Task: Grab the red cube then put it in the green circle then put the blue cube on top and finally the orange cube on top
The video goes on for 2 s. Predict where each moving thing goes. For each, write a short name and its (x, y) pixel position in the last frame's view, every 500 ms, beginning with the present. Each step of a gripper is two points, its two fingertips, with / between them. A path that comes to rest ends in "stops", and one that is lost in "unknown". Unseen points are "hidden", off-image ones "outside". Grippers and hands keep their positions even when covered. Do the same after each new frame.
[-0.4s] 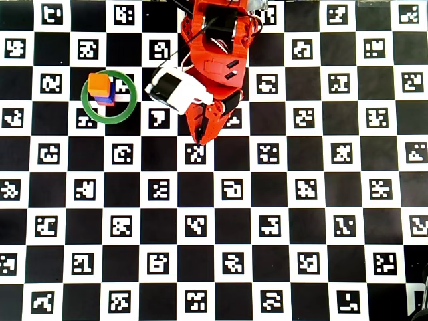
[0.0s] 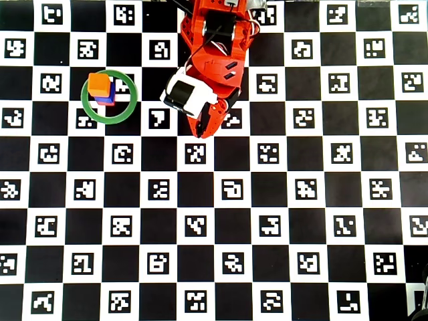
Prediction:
red robot gripper: (198, 137)/(202, 138) (209, 124)/(213, 124) (210, 119)/(214, 120) stops

